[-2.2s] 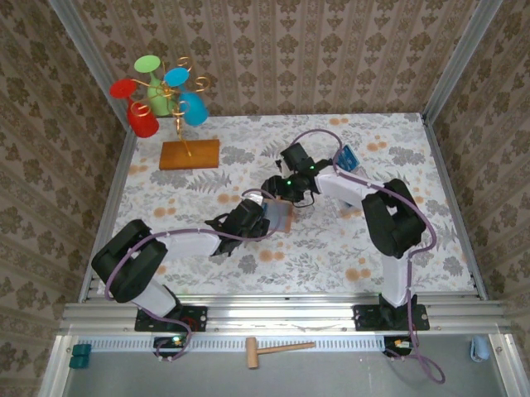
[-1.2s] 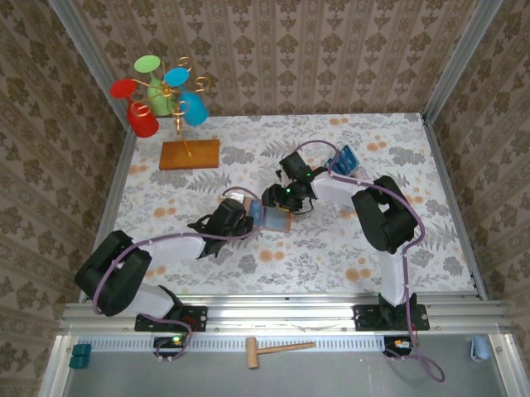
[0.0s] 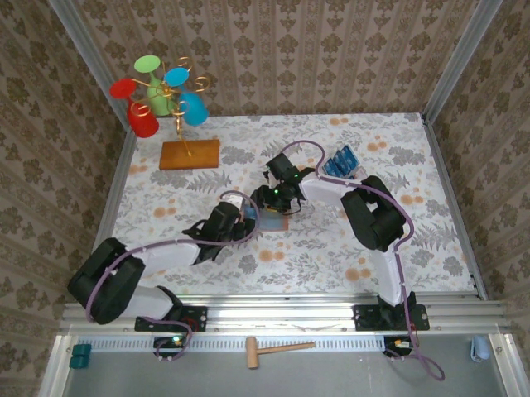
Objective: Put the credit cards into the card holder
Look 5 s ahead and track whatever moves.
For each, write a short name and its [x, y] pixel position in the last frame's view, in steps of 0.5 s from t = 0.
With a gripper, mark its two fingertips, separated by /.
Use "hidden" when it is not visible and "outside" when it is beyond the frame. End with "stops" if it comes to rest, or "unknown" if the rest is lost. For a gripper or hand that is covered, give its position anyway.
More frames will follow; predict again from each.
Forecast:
robot's left gripper: [232, 218]/[250, 222] [240, 222]/[257, 227] [245, 219]/[262, 224] [241, 220]/[259, 226] [242, 220]/[259, 225] [242, 220]/[259, 225] [239, 209]/[259, 214] [215, 200]/[237, 202] [213, 204]/[234, 205] [216, 208]/[237, 209] [224, 205]/[245, 206]
robot's right gripper: [253, 207]/[266, 209] [253, 207]/[266, 209] [253, 207]/[266, 209] [253, 206]/[266, 209] [263, 193]/[276, 197] [261, 203]/[274, 208] [258, 202]/[270, 207] [243, 196]/[255, 200] [239, 207]/[253, 210] [243, 197]/[257, 201] [306, 165]/[320, 166]

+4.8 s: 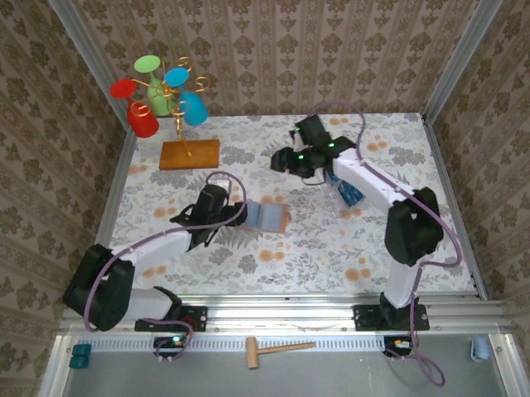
blue credit card: [348, 194] [348, 194] [348, 194] [348, 194] [348, 195] [346, 193] [339, 185] [318, 184] [301, 189] [295, 194] [285, 202]
robot's left gripper: [221, 206]/[242, 208] [225, 205]/[245, 206] [225, 206]/[245, 207] [225, 207]/[245, 208] [225, 208]/[246, 209] [226, 207]/[246, 207] [213, 210]/[234, 210] [203, 220]/[224, 219] [207, 224]/[229, 225] [215, 224]/[236, 225] [217, 210]/[239, 211]
robot's right gripper: [273, 168]/[288, 171] [330, 177]/[341, 176] [348, 186]/[355, 185] [348, 192]/[354, 191] [349, 193]/[351, 192] [345, 192]/[345, 192] [342, 180]/[342, 180] [324, 178]/[324, 178] [303, 190]/[303, 190] [301, 194]/[301, 194] [287, 203]/[287, 203]

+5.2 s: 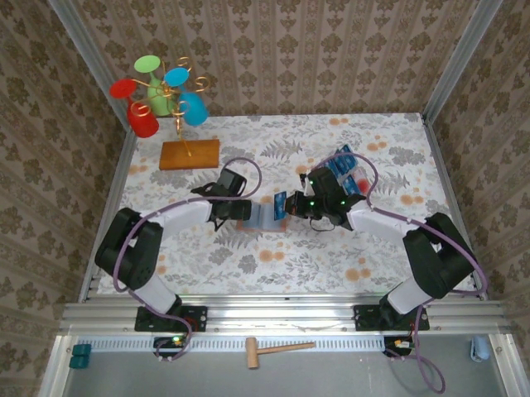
blue credit card: [280, 206] [273, 207] [269, 210] [266, 213] stops
robot's right gripper: [285, 207]/[285, 207] [278, 209]/[278, 209] [275, 212]/[275, 212] [271, 215]/[271, 215] [271, 216]/[271, 216] stops

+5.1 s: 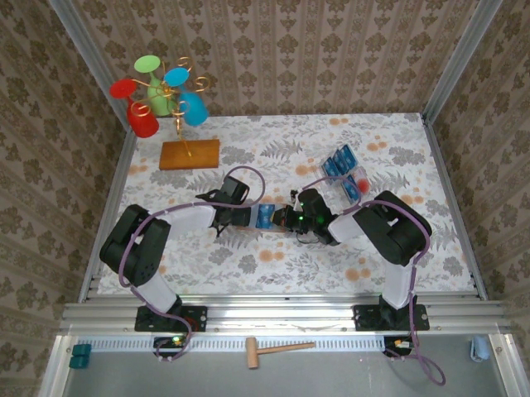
robot's left gripper: [223, 213]/[243, 216] [224, 213]/[244, 217] [223, 213]/[244, 217] [223, 213]/[244, 217] [223, 213]/[243, 216] [223, 213]/[243, 216] [223, 213]/[243, 216] [223, 213]/[243, 216] [221, 214]/[241, 217] [209, 213]/[229, 214] [210, 217]/[230, 219]
robot's right gripper: [272, 219]/[272, 219] [275, 219]/[275, 219] [273, 218]/[273, 218] [273, 217]/[273, 217] [271, 217]/[271, 217] [270, 217]/[270, 217] [270, 217]/[270, 217] [268, 218]/[268, 218] [263, 216]/[266, 218] [263, 213]/[274, 217] [273, 210]/[275, 210]

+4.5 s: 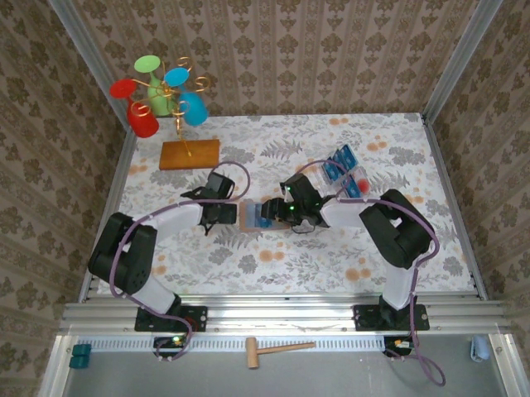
blue credit card: [263, 215] [264, 216] [265, 215] [262, 215] [256, 216] [256, 216] [255, 216] [253, 217] stops
robot's right gripper: [263, 213]/[275, 217] [273, 210]/[274, 210] [277, 215]/[277, 215] [272, 215]/[272, 215] [266, 216]/[266, 216] [266, 211]/[266, 211] [265, 213]/[265, 213] [261, 213]/[261, 213] [258, 213]/[258, 213] [262, 214]/[263, 214] [263, 216]/[263, 216]

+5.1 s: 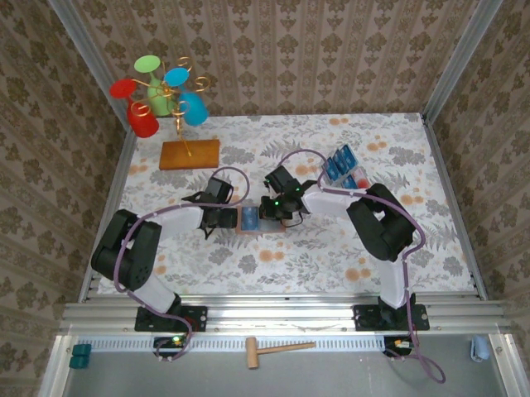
robot's left gripper: [211, 218]/[230, 219] [211, 218]/[230, 219] [211, 218]/[230, 219] [211, 218]/[230, 219] [211, 218]/[230, 219] [220, 210]/[239, 212] [221, 211]/[240, 214] [221, 211]/[241, 213] [223, 217]/[242, 220] [217, 216]/[237, 218] [211, 210]/[231, 211]
robot's right gripper: [262, 217]/[262, 217] [259, 213]/[259, 213] [258, 215]/[258, 215] [257, 215]/[257, 215] [260, 208]/[261, 208] [272, 202]/[277, 202] [268, 210]/[273, 210] [261, 213]/[268, 214] [258, 213]/[267, 213] [258, 210]/[269, 210] [250, 213]/[262, 213]

